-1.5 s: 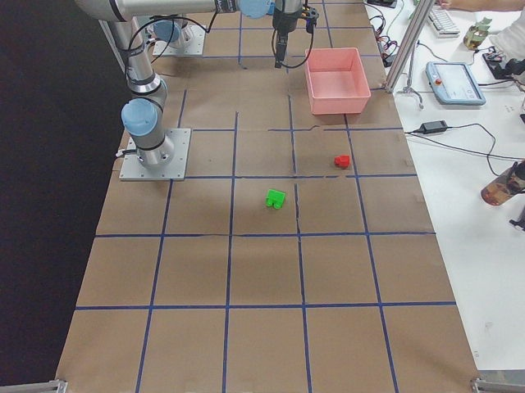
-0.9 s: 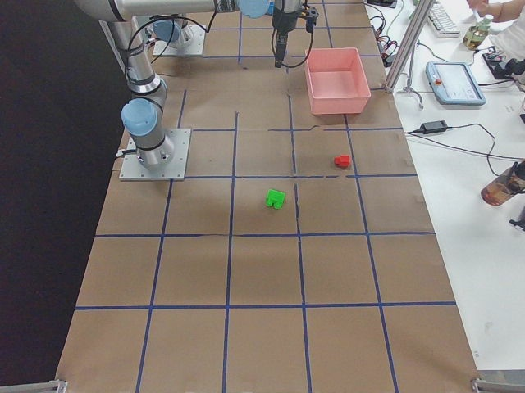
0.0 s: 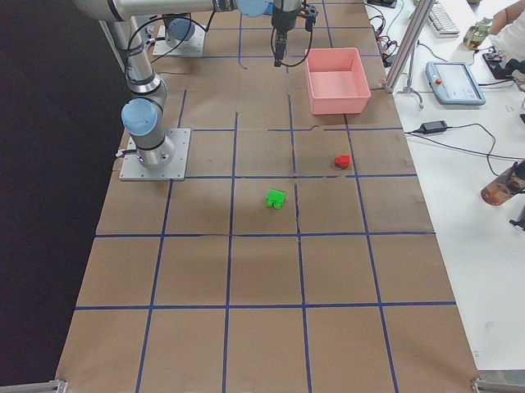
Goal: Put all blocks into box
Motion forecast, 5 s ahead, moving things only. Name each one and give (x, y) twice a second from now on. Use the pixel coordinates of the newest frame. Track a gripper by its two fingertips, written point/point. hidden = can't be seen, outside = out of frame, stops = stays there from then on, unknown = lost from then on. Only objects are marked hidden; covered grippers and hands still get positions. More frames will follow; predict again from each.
blue block: hidden hidden hidden hidden hidden (281, 2) (292, 11) (311, 27) (331, 43) (333, 57) (330, 69)
robot's left gripper: outside outside outside (277, 2)/(272, 8) (277, 6)/(272, 12) (279, 8)/(277, 10) (302, 3)/(299, 6) (326, 12)/(324, 16) (342, 39)/(340, 43) (337, 59)/(334, 65) (336, 32)/(332, 43)
robot's right gripper: (279, 50)/(277, 66) (279, 50)/(277, 66) (279, 50)/(277, 66) (280, 54)/(279, 70) (286, 78)/(286, 97) (285, 118)/(282, 140) (285, 155)/(277, 178) (280, 174)/(272, 195) (277, 185)/(269, 204) (278, 190)/(270, 209) (279, 194)/(271, 210)

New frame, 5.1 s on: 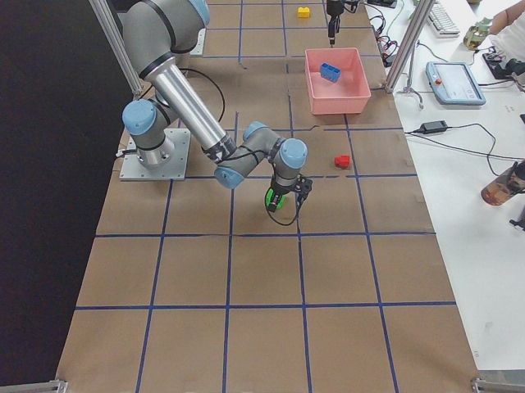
green block: (276, 199) (282, 197) (288, 196) (303, 156) (318, 115) (325, 97) (327, 97) (329, 97) hidden hidden hidden
robot's left gripper: (334, 25)/(332, 35) (316, 4)/(319, 14) outside/(309, 7) (306, 8)/(306, 17) (305, 12)/(304, 19) (305, 10)/(305, 16) (318, 9)/(318, 14) (333, 23)/(336, 28) (334, 47)/(337, 51) (326, 44)/(330, 52) (306, 18)/(310, 27)
robot's right gripper: (278, 194)/(271, 210) (278, 196)/(273, 209) (291, 194)/(286, 207) (316, 166)/(313, 179) (328, 110)/(327, 122) (321, 75)/(319, 86) (328, 81)/(326, 92) (335, 73)/(332, 88) (341, 80)/(337, 97) (349, 117)/(346, 135) (341, 145)/(338, 163)

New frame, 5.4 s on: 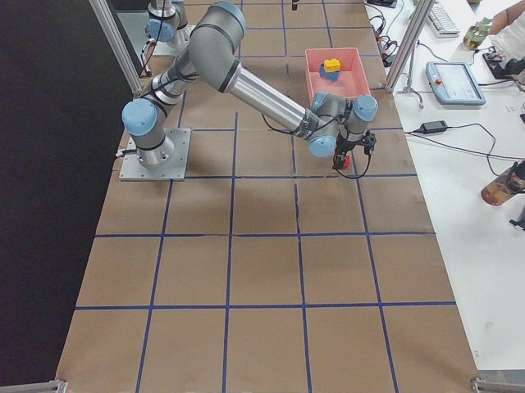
red block: (342, 161) (351, 147) (360, 132) (364, 120) (355, 111) (346, 102) (339, 95) stops
robot's left gripper: outside/(289, 7) outside outside outside outside stops
robot's right gripper: (337, 154)/(335, 169) (339, 159)/(338, 165) (353, 151)/(352, 157) (357, 110)/(357, 116) (342, 76)/(342, 81) (335, 78)/(336, 84) (337, 73)/(340, 86) (328, 69)/(331, 83) (299, 63)/(301, 78) (282, 52)/(282, 68) (284, 52)/(284, 68)

